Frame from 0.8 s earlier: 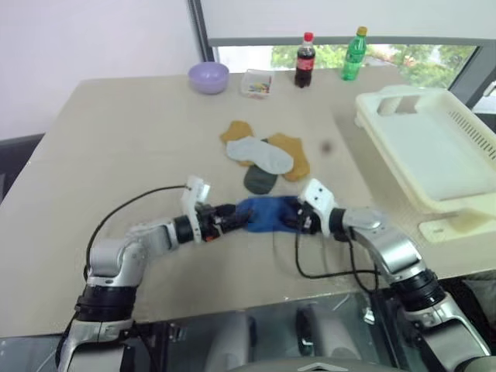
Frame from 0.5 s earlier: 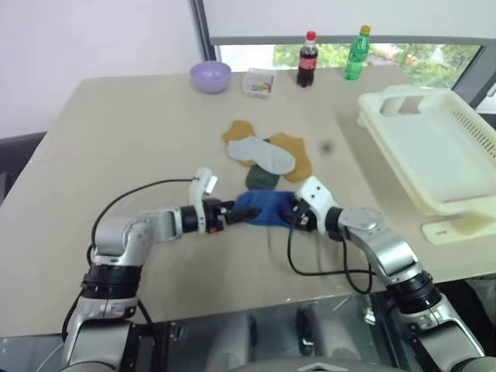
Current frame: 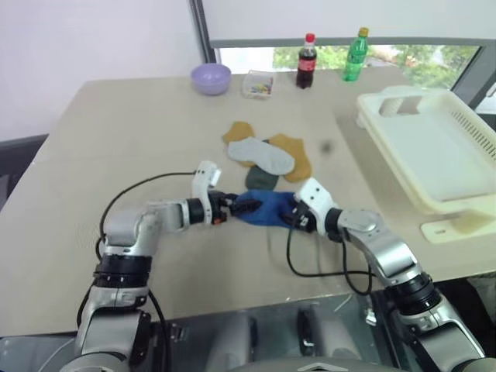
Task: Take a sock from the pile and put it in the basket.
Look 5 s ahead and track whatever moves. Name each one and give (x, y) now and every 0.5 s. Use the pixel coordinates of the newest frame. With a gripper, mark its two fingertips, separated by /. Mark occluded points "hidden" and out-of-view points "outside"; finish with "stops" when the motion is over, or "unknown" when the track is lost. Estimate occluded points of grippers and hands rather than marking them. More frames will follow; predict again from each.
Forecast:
blue sock: (270, 208) (281, 205) (283, 205) (284, 205) (283, 205) (287, 204) (301, 207) (305, 208) (309, 210) (310, 206) (317, 198)
left gripper: (260, 202)/(263, 204) (273, 185)/(276, 181) (276, 180)/(278, 176) (276, 178)/(278, 174) (279, 179)/(279, 173) (291, 175)/(290, 169) (306, 176)/(309, 171) (311, 182)/(315, 178) (316, 189)/(320, 185) (297, 189)/(308, 195) (267, 191)/(284, 218)
right gripper: (284, 201)/(279, 215) (284, 199)/(279, 215) (285, 200)/(281, 215) (287, 197)/(282, 213) (283, 196)/(277, 216) (282, 202)/(273, 228) (298, 209)/(284, 233) (305, 210)/(296, 226) (313, 212)/(308, 219) (317, 210)/(314, 214) (325, 205)/(322, 208)

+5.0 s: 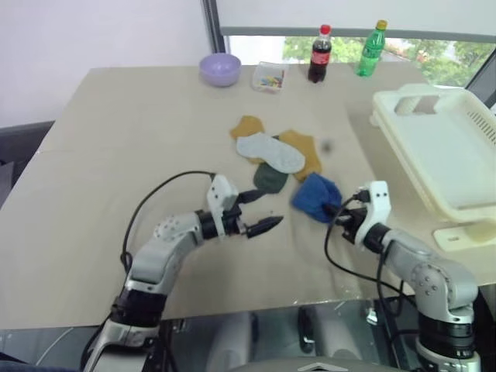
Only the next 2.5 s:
blue sock: (317, 198) (372, 183) (426, 168) (455, 164) (449, 170) (447, 169)
left gripper: (267, 191)/(284, 218) (284, 187)/(302, 216) (301, 182)/(321, 215) (308, 178)/(329, 212) (279, 183)/(301, 209) (239, 195)/(265, 215)
right gripper: (325, 205)/(322, 208) (380, 190)/(377, 194) (434, 175)/(431, 179) (469, 165)/(466, 171) (430, 193)/(419, 208) (370, 239)/(350, 260)

